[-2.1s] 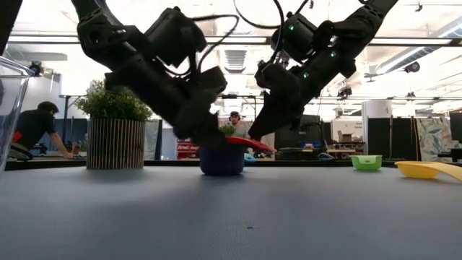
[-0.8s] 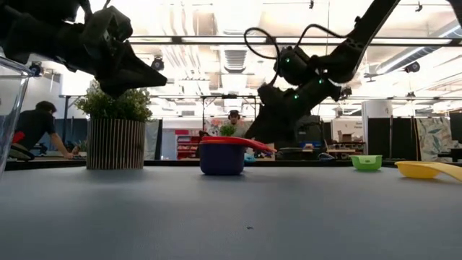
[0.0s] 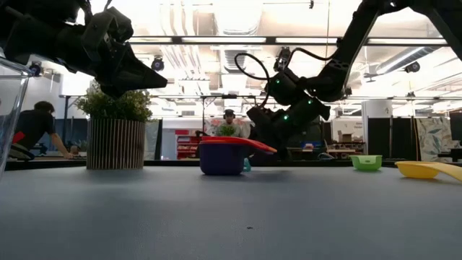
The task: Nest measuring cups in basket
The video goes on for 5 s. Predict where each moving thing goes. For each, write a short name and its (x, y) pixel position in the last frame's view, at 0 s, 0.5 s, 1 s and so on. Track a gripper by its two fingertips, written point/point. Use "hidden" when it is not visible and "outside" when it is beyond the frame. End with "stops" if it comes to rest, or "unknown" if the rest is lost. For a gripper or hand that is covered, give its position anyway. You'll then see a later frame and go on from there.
teal measuring cup: (234, 161) (236, 148) (230, 105) (230, 93) (232, 113) (230, 130) (231, 136) (231, 140) stops
robot's right gripper: (237, 159)/(244, 166) (238, 148)/(238, 148) (243, 95)/(243, 95) (251, 87)/(251, 87) (253, 111)/(253, 111) (248, 122)/(248, 123) (254, 123)/(254, 133) (269, 102)/(267, 120) (316, 68)/(309, 86) (408, 60)/(383, 79) (402, 114)/(388, 117)

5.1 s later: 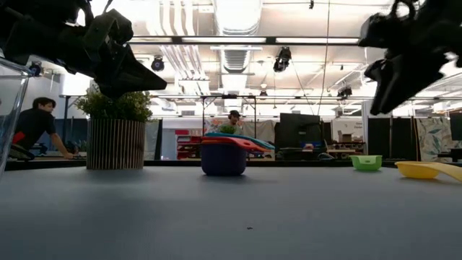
green measuring cup: (367, 162) (367, 162) (367, 162) (367, 162) (367, 162) (367, 162) (367, 162) (368, 162) (367, 161) (367, 162) (351, 150)
robot's right gripper: (383, 114)/(375, 115) (351, 129)/(355, 129) (340, 154)/(348, 154) (334, 146)/(341, 146) (349, 150)/(356, 148) (349, 153)/(355, 153) (354, 157)/(358, 156) (356, 156)/(356, 156) (347, 149)/(347, 149) (347, 154)/(352, 153) (350, 166)/(353, 165)

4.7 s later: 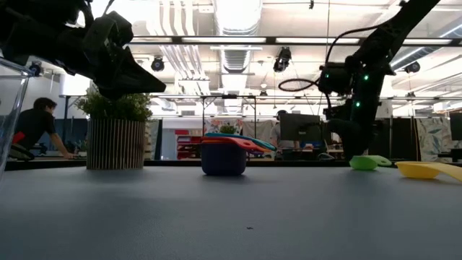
green measuring cup: (367, 162) (340, 141) (313, 121) (288, 107) (267, 117) (247, 127) (234, 135) (234, 140) stops
robot's left gripper: (165, 88)/(165, 88) (165, 90)/(165, 90) (165, 90)/(165, 90) (163, 93)/(163, 93) (162, 97)/(162, 97) stops
robot's right gripper: (346, 161)/(353, 159) (347, 155)/(348, 155) (313, 115)/(313, 115) (269, 96)/(269, 97) (233, 111)/(233, 111) (221, 134)/(221, 134) (220, 130)/(221, 131) (229, 114)/(232, 118) (310, 61)/(300, 72) outside/(452, 80) outside

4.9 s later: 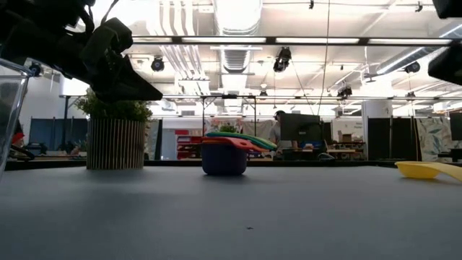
blue measuring cup: hidden hidden hidden hidden hidden (312, 91) (254, 112) (238, 121) (235, 134) stops
robot's left gripper: (161, 97)/(161, 97) (161, 97)/(161, 97) (161, 98)/(161, 98) (161, 97)/(161, 97) (161, 98)/(161, 98) (158, 102)/(158, 102) (150, 92)/(150, 92) (140, 70)/(140, 70) (135, 71)/(135, 71) (135, 74)/(135, 74) (135, 77)/(135, 77)
robot's right gripper: outside outside outside outside (427, 114)/(426, 114) (285, 84)/(285, 84) (239, 116)/(239, 116) (234, 121)/(234, 121) (227, 121)/(226, 122) (256, 120)/(254, 126) (317, 105)/(312, 112)

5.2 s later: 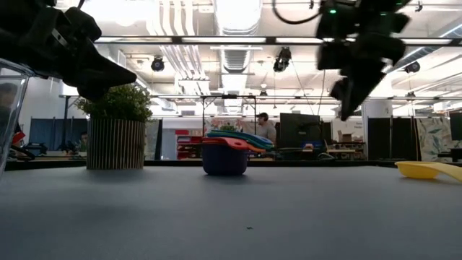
yellow measuring cup: (427, 170) (427, 170) (427, 170) (409, 163) (391, 155) (322, 126) (264, 119) (239, 125) (234, 129) (230, 133) (230, 133)
robot's left gripper: (136, 78)/(136, 78) (137, 81)/(137, 81) (139, 86)/(139, 86) (139, 86)/(139, 86) (139, 86)/(139, 86) (140, 85)/(140, 85) (140, 85)/(140, 85) (140, 85)/(140, 85) (139, 86)/(139, 86) stops
robot's right gripper: (347, 116)/(342, 121) (371, 124)/(367, 130) (405, 148)/(401, 150) (416, 167)/(411, 168) (399, 162)/(398, 162) (307, 106)/(307, 106) (256, 112)/(255, 113) (235, 120)/(235, 121) (227, 119)/(226, 124) (232, 93)/(230, 103) (243, 96)/(240, 106)

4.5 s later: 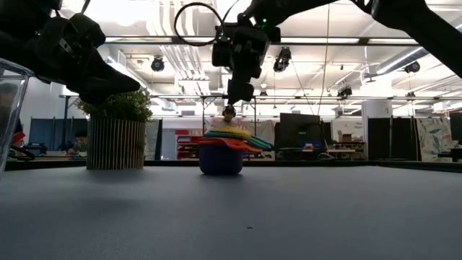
purple measuring cup: (221, 159) (221, 159) (221, 159) (221, 159) (219, 157) (210, 157) (205, 158) stops
red measuring cup: (224, 150) (224, 150) (224, 150) (224, 150) (224, 150) (217, 150) stops
orange measuring cup: (227, 147) (227, 147) (227, 147) (227, 147) (226, 148) (218, 147) stops
teal measuring cup: (229, 143) (229, 143) (229, 143) (229, 143) (228, 144) (220, 143) (215, 142) (215, 142) (217, 144) stops
green measuring cup: (231, 140) (231, 140) (231, 140) (231, 140) (231, 141) (222, 141) (217, 139) (217, 139) (218, 142) stops
blue measuring cup: (232, 138) (232, 138) (232, 138) (232, 138) (232, 139) (224, 138) (218, 137) (218, 137) (220, 140) stops
yellow measuring cup: (230, 133) (230, 133) (230, 134) (230, 134) (231, 136) (226, 137) (221, 136) (221, 136) (223, 139) (226, 142) (227, 142)
robot's right gripper: (232, 93)/(230, 103) (243, 96)/(240, 106) (250, 84)/(249, 94) (249, 98)/(252, 119) (236, 115)/(244, 135) (226, 101)/(235, 123) (232, 105)/(239, 117) (235, 135)/(244, 141) (233, 144)/(243, 149) (222, 140)/(234, 148) (217, 136)/(231, 145)

